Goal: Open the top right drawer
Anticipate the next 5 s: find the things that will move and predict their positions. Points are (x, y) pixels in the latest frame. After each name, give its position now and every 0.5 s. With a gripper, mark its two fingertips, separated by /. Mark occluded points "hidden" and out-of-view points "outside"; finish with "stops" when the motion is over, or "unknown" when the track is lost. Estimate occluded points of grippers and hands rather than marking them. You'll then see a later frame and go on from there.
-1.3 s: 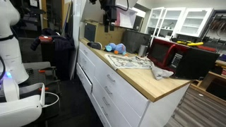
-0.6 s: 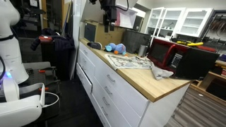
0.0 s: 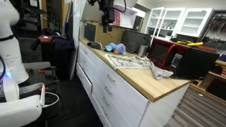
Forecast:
gripper: (110, 31)/(105, 33) (97, 38)/(95, 39) (89, 51)/(92, 50) (89, 59)/(93, 58) (89, 62)/(92, 61) (89, 62)/(92, 61) (87, 66)/(93, 63) (88, 73)/(97, 69) (90, 73)/(100, 69) (95, 78)/(104, 73) (100, 82)/(108, 77)

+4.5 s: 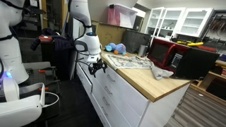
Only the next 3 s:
gripper: (95, 77)/(104, 73) (99, 82)/(108, 77) (105, 81)/(113, 76) (103, 84)/(112, 79) (103, 83)/(110, 78) (103, 85)/(110, 80) (102, 85)/(110, 81)

